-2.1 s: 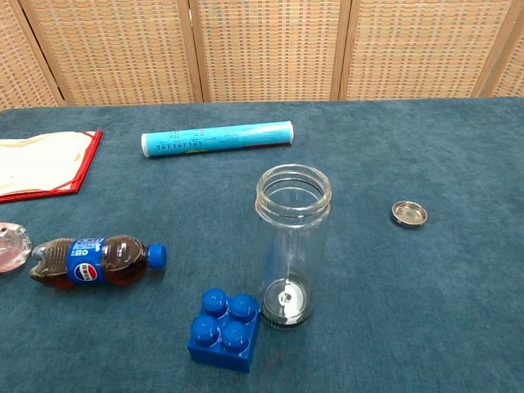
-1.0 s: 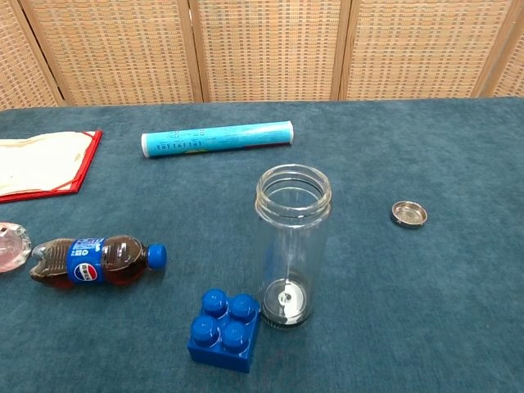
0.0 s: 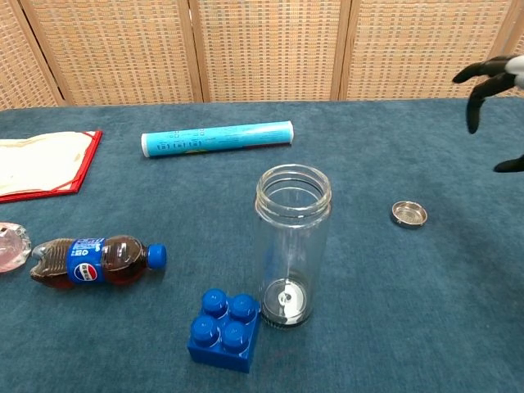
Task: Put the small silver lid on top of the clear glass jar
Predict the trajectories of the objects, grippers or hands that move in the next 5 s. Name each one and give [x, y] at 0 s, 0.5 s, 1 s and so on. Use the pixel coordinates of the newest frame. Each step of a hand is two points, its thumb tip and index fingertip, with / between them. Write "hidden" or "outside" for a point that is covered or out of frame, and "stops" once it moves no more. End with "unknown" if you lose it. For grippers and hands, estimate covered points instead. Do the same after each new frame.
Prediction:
small silver strainer lid: [409, 214] [409, 214] [409, 214] [409, 214] [409, 214] [409, 214] [409, 214] [409, 214] [409, 214] [409, 197] [413, 161]
robot hand: [495, 169]/[472, 132] [449, 188]/[436, 167] [423, 196]/[412, 183] [411, 202]/[401, 192] [413, 205]/[404, 195] [414, 210]/[406, 200] [410, 208]/[406, 201] [408, 209]/[406, 202] [407, 208]/[409, 203] [408, 191]/[409, 185] [412, 152]/[413, 147]

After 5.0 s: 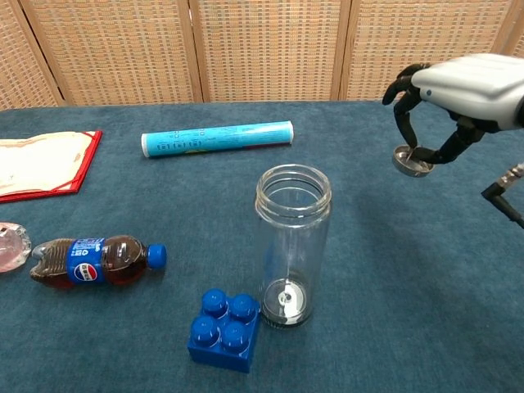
small silver strainer lid: [413, 161] [406, 113] [382, 120] [353, 152] [326, 163] [300, 175] [280, 176] [275, 181] [292, 203] stops
robot hand: [412, 152]/[413, 147] [405, 98]/[406, 91] [380, 102]/[382, 95] [349, 134]/[350, 126] [324, 148]/[324, 140] [297, 159]/[297, 150] [276, 161]/[275, 153] [266, 166]/[262, 152] [293, 174]/[268, 132] [372, 133]/[330, 72] outside

